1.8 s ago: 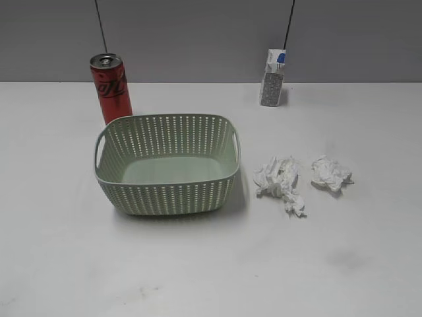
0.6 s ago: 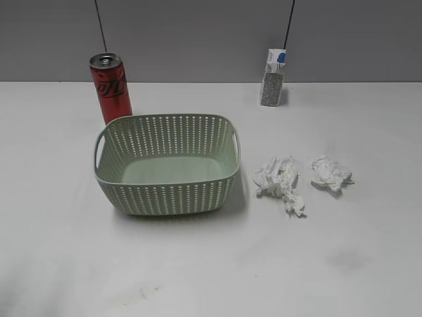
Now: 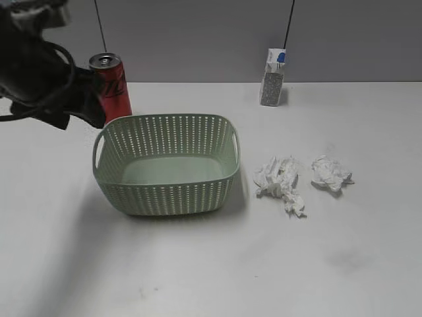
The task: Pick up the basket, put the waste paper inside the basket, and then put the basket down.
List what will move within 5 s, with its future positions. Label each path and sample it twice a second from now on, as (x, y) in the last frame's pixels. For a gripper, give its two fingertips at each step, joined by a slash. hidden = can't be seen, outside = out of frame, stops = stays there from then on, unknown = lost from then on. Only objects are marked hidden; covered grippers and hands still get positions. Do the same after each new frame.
green plastic basket: (167, 165) (167, 165) (150, 158) (133, 152) (129, 156) (128, 162) (127, 169) stops
crumpled white paper ball: (332, 174) (332, 174) (332, 174) (332, 174) (321, 160) (307, 142) (293, 124) (192, 123) (142, 199) stops
robot's left gripper: (63, 121)/(95, 123) (90, 175)/(117, 178) (102, 164)/(102, 164) (67, 147)/(67, 147) (56, 180)/(56, 180) (56, 180)/(56, 180) (57, 182)/(57, 182) (57, 181)/(57, 181) (57, 181)/(57, 181) stops
robot's right gripper: outside outside outside outside (354, 155)/(384, 151) (325, 176)/(346, 174) (322, 150)/(322, 150) (170, 90)/(170, 90) (204, 97)/(236, 74) (298, 181)/(326, 168) (289, 206)/(310, 197)

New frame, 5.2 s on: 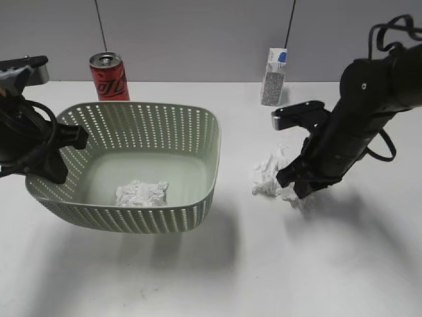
green plastic basket: (127, 167) (127, 166) (127, 166) (127, 168) (127, 168) (128, 167) (129, 162) (131, 160) (188, 151) (224, 178) (224, 178)
crumpled white paper ball: (142, 195) (141, 195) (130, 195) (126, 195) (126, 195) (126, 195) (128, 191) (127, 189) (180, 174) (206, 197) (206, 197)
long twisted white paper: (290, 179) (201, 170) (146, 175) (158, 177) (158, 177) (158, 176) (159, 171) (161, 172) (206, 161) (235, 186) (235, 186)
small crumpled white paper: (266, 178) (264, 177) (263, 177) (263, 177) (262, 168) (242, 135) (164, 119) (154, 159) (203, 163) (233, 189) (233, 189)
robot's left gripper: (59, 178)/(59, 178) (59, 177)/(59, 177) (59, 178)/(59, 178) (59, 179)/(59, 179) (59, 179)/(59, 179) (59, 178)/(59, 178) (62, 173)/(62, 173) (61, 175)/(61, 175) (115, 149)/(115, 149) (154, 182)/(172, 181) (129, 144)/(169, 144)
robot's right gripper: (300, 194)/(302, 193) (234, 82)/(234, 82) (163, 147)/(195, 120) (253, 121)/(282, 106) (258, 190)/(278, 178) (270, 131)/(270, 131) (179, 96)/(184, 93) (212, 100)/(246, 82) (367, 61)/(406, 46) outside outside

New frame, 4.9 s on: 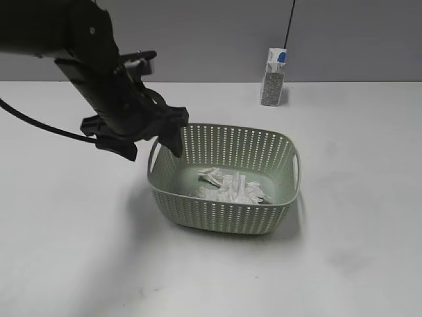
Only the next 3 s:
robot's left gripper: (137, 155)/(177, 155) (25, 100)/(66, 104) outside outside outside stops

